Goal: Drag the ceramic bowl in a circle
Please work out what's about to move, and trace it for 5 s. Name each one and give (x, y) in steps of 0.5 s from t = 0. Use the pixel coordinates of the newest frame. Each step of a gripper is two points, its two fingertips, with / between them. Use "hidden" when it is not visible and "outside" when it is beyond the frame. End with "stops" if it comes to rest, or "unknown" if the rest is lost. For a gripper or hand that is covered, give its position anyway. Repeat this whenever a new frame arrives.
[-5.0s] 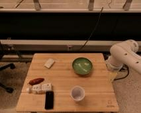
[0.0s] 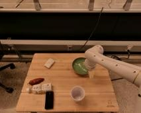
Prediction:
green ceramic bowl: (82, 66) (83, 66) (83, 67) (83, 67) (83, 67) (84, 67) (83, 67) (82, 66) (80, 65) (79, 64) (78, 64)
robot's right gripper: (90, 78)/(83, 67) (90, 79)/(83, 67) (89, 79)/(83, 68) (89, 80)/(82, 68) (89, 80)/(82, 69) (89, 78)/(86, 74) (88, 78)/(88, 77) (85, 76)/(85, 75) (85, 75)/(85, 75) (84, 73)/(84, 73) (84, 72)/(83, 72)

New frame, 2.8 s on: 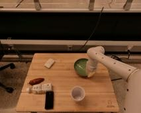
green ceramic bowl: (84, 67) (82, 66) (81, 65) (80, 64) (79, 64) (78, 65) (77, 68) (81, 68) (87, 66) (85, 62) (76, 65)
robot's right gripper: (88, 77)/(87, 76) (88, 77)/(87, 76) (85, 76)/(85, 76) (84, 73)/(84, 72) (83, 72)/(83, 72) (84, 73)/(83, 72) (84, 76)/(83, 76) (88, 76)/(88, 76) (94, 72)/(93, 71) (89, 68)/(89, 67) (81, 69)/(80, 69)

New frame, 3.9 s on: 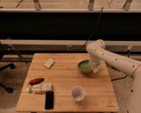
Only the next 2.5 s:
green ceramic bowl: (87, 67) (85, 63) (78, 65) (71, 69) (76, 71) (80, 70)
robot's right gripper: (93, 73)/(93, 73) (91, 68)/(90, 67) (83, 68)/(82, 68) (79, 75)/(78, 74) (86, 79)/(83, 77) (93, 78)/(85, 73)

